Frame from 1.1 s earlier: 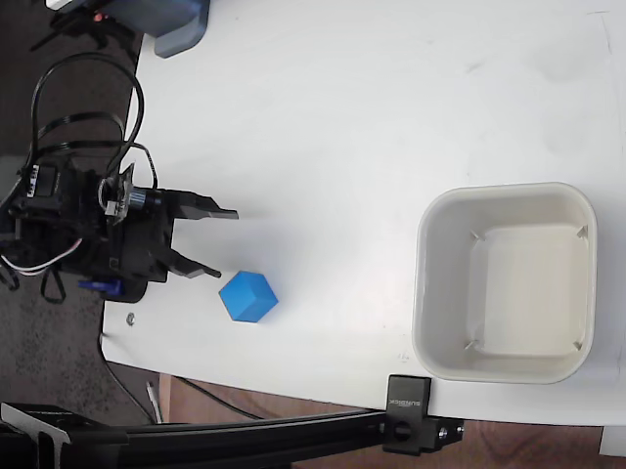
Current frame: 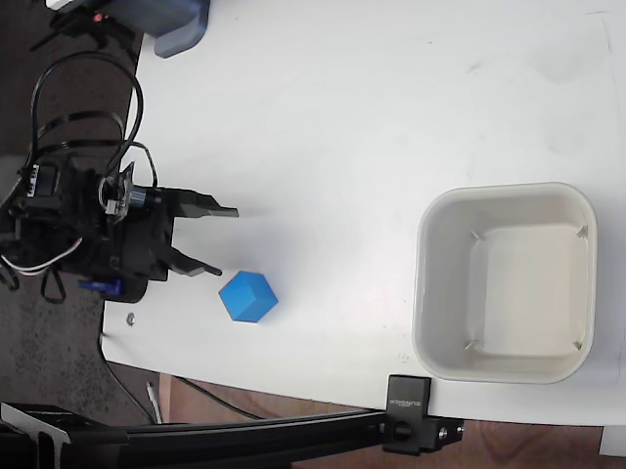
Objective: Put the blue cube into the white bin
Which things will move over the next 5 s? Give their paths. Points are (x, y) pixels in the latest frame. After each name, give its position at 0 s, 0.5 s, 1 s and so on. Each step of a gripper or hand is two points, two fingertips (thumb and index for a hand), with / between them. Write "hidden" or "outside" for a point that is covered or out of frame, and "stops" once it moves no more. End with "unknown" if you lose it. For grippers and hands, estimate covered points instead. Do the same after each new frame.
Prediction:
blue cube: (248, 297) (248, 297) (248, 297) (248, 297) (248, 297) (248, 296) (247, 289) (252, 255) (287, 220) (352, 259) (423, 270)
black robot gripper: (238, 213)/(222, 273) (218, 227)/(204, 288) (205, 245)/(203, 302) (212, 265)/(219, 317) (232, 271)/(244, 321) (242, 272)/(257, 317) (246, 265)/(260, 301) (249, 227)/(256, 270) (287, 186)/(277, 243) (355, 226)/(344, 288) (427, 237)/(418, 301)
human hand: outside outside outside (34, 5)/(4, 11) (58, 8)/(9, 26) (68, 5)/(21, 27) (65, 4)/(26, 28) outside outside outside outside

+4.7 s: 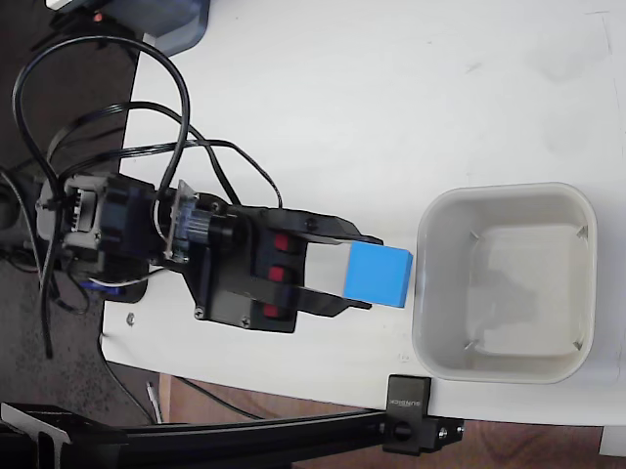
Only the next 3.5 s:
blue cube: (378, 275) (453, 266) (503, 262) (521, 283) (527, 296) stops
black robot gripper: (382, 242)/(371, 306) (457, 234)/(449, 298) (479, 225)/(465, 310) (339, 223)/(316, 296) (250, 226)/(226, 287) (241, 227)/(221, 286) (237, 222)/(218, 282) (237, 221)/(219, 280)

